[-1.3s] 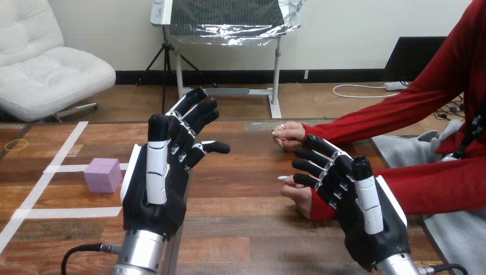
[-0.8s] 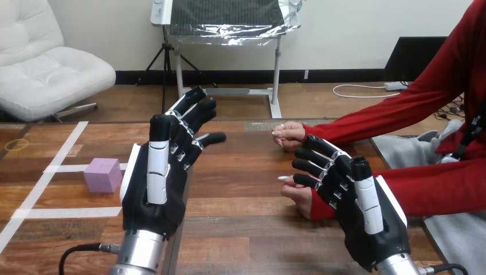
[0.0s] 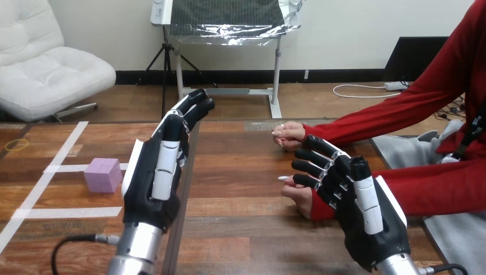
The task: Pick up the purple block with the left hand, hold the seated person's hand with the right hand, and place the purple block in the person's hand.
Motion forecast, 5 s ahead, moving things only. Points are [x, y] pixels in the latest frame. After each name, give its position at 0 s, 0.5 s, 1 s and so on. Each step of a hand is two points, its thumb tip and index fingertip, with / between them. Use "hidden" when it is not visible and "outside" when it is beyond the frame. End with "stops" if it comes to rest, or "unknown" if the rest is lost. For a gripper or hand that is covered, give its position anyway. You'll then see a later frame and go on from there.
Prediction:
left robot hand: [175, 118]/[204, 93] [183, 118]/[199, 92] [191, 118]/[194, 91] [200, 118]/[189, 90] [201, 122]/[188, 94] [197, 124]/[183, 97] [192, 119]/[176, 94] [187, 114]/[169, 89] [182, 108]/[162, 85] [178, 114]/[156, 91] [173, 125]/[149, 101]

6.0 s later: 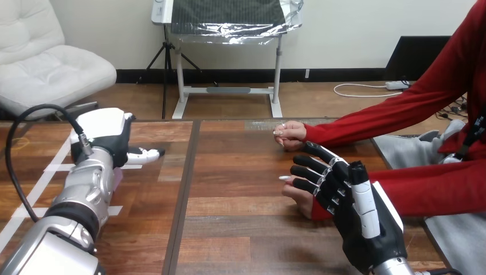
left robot hand: [163, 152]/[134, 118] [155, 152]/[123, 118] [150, 154]/[117, 119] [147, 157]/[114, 122] [147, 160]/[115, 125] [149, 163]/[116, 131] [151, 166]/[116, 137] [152, 169]/[117, 143] [153, 173]/[117, 148] [155, 177]/[118, 154] [156, 175]/[119, 154]

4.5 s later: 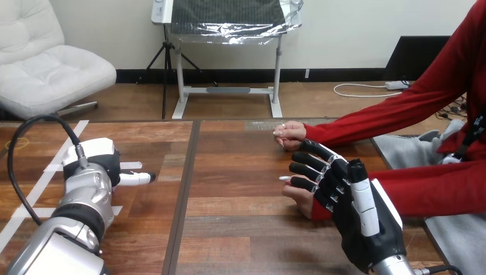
purple block: hidden hidden hidden [109, 175] [112, 176] [120, 176] [127, 177] stops
left robot hand: [155, 177]/[118, 154] [156, 175]/[119, 154] [158, 172]/[123, 153] [160, 167]/[127, 152] [165, 160]/[134, 149] [175, 154]/[144, 143] [183, 154]/[152, 138] [187, 156]/[156, 137] [180, 139]/[148, 109] [168, 127]/[135, 88] [156, 130]/[121, 87]

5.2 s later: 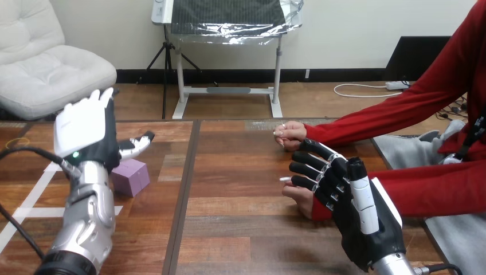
left robot hand: [152, 134]/[116, 91] [153, 149]/[117, 109] [155, 159]/[120, 121] [156, 164]/[123, 125] [159, 166]/[125, 128] [163, 169]/[128, 133] [163, 175]/[127, 143] [160, 184]/[123, 155] [158, 187]/[122, 158] [156, 187]/[122, 159] [151, 187]/[122, 160]

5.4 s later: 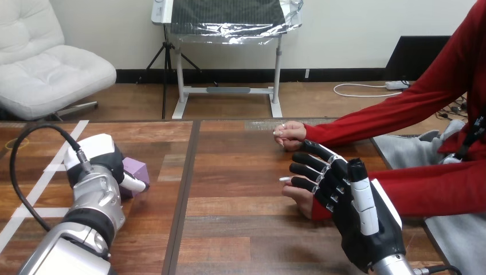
purple block: [131, 178] [134, 178] [135, 178] [136, 179] [137, 180] [141, 183] [141, 183] [142, 180] [143, 173] [155, 155] [167, 137]
left robot hand: [147, 187]/[122, 161] [142, 190]/[123, 162] [145, 191]/[126, 163] [147, 191]/[128, 162] [149, 192]/[130, 162] [152, 196]/[134, 164] [152, 196]/[134, 164] [152, 193]/[134, 162] [153, 185]/[135, 157] [167, 166]/[145, 139] [181, 147]/[156, 122]
right robot hand: [355, 162]/[304, 144] [355, 162]/[304, 144] [356, 162]/[304, 143] [357, 162]/[305, 143] [357, 162]/[305, 143] [357, 161]/[305, 143] [357, 161]/[305, 143] [357, 161]/[305, 143] [356, 161]/[305, 143] [355, 162]/[310, 144] [355, 163]/[316, 144]

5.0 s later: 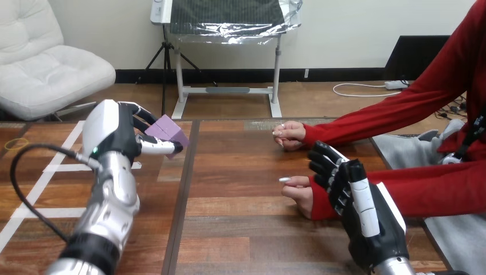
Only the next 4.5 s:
purple block: [167, 137] [174, 154] [181, 172] [190, 179] [196, 167] [200, 156] [203, 144] [204, 137] [204, 130] [205, 130]
left robot hand: [181, 147]/[156, 122] [187, 166]/[160, 141] [194, 185]/[167, 159] [203, 192]/[176, 165] [210, 180]/[183, 153] [214, 169]/[186, 141] [217, 159]/[189, 130] [218, 151]/[188, 122] [218, 145]/[188, 115] [219, 144]/[189, 113]
right robot hand: [355, 163]/[316, 144] [345, 169]/[324, 152] [343, 176]/[335, 159] [352, 180]/[352, 153] [363, 172]/[372, 134] [373, 157]/[385, 113] [382, 142]/[398, 92] [372, 161]/[386, 110] [357, 189]/[367, 137] [351, 203]/[357, 151]

